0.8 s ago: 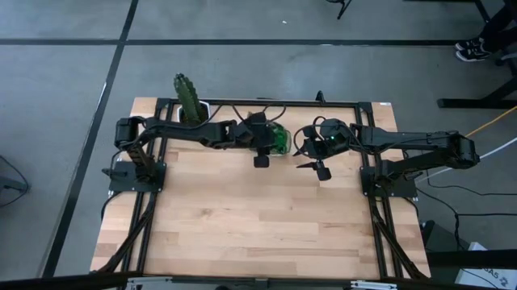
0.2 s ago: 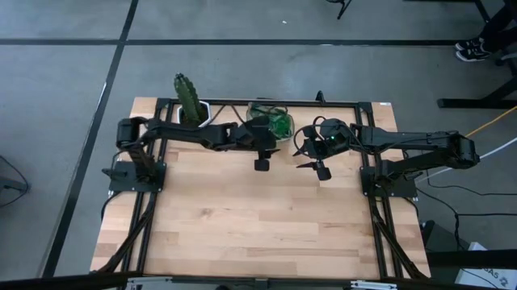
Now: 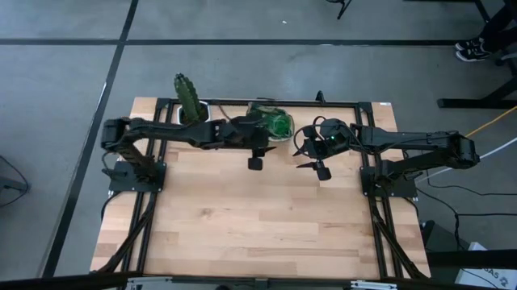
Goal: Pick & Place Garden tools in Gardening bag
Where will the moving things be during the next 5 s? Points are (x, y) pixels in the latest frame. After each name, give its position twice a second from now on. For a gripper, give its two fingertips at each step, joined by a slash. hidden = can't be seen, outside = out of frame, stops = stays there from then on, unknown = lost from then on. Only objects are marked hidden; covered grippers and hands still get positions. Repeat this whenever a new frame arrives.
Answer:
robot's left gripper: (276, 137)/(276, 147) (249, 143)/(250, 149) (230, 156)/(230, 158) (217, 159)/(217, 159) (211, 163)/(211, 164) stops
robot's right gripper: (296, 167)/(293, 156) (296, 167)/(293, 156) (296, 167)/(293, 156) (296, 167)/(293, 156) (296, 167)/(293, 156) (291, 163)/(288, 152) (302, 166)/(301, 155) (315, 172)/(315, 161) (321, 170)/(322, 159) stops

